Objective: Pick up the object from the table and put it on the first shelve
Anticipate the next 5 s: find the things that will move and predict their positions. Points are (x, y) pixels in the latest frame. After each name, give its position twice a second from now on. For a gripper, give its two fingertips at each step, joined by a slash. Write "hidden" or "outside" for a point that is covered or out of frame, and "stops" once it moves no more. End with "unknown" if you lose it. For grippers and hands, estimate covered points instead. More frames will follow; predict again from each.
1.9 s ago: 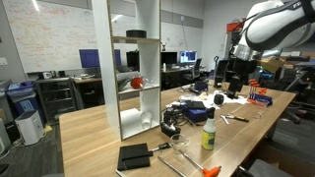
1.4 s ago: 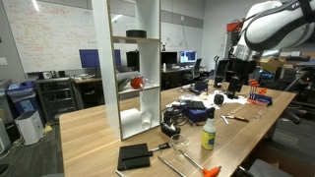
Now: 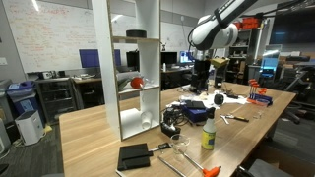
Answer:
black tape dispenser: (170, 130) (170, 130) (170, 130) (170, 130) (170, 130) (170, 130) (170, 130) (170, 130) (169, 129) (167, 125) (160, 123)
gripper: (202, 88)/(196, 93) (192, 101)/(185, 105) (189, 109)/(182, 114) (187, 116)/(179, 120) (181, 121)/(173, 125) (178, 127)/(170, 131) (178, 133)/(170, 136) (177, 134)/(172, 137) (176, 133)/(171, 135) (174, 129)/(169, 132) (168, 128)/(162, 131)

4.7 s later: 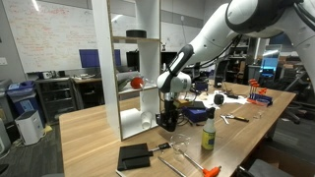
black tape dispenser: (165, 122) (156, 124) (147, 126) (140, 126) (138, 123) (135, 121) (135, 120) (137, 122) stops
gripper: (173, 127)/(167, 130) (162, 130)/(156, 134) (151, 132)/(145, 136) (148, 129)/(142, 134) (145, 127)/(139, 132) (141, 123)/(135, 128) (142, 120)/(135, 125) (144, 117)/(135, 124) (146, 116)/(137, 124) (149, 118)/(140, 125) (153, 117)/(143, 125)

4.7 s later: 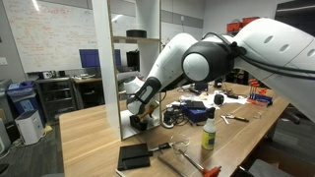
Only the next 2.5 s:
gripper: (151, 117)/(141, 125) (156, 118)/(146, 126) (166, 114)/(154, 123) (173, 102)/(161, 109) (185, 90)/(175, 95) (200, 86)/(191, 90)

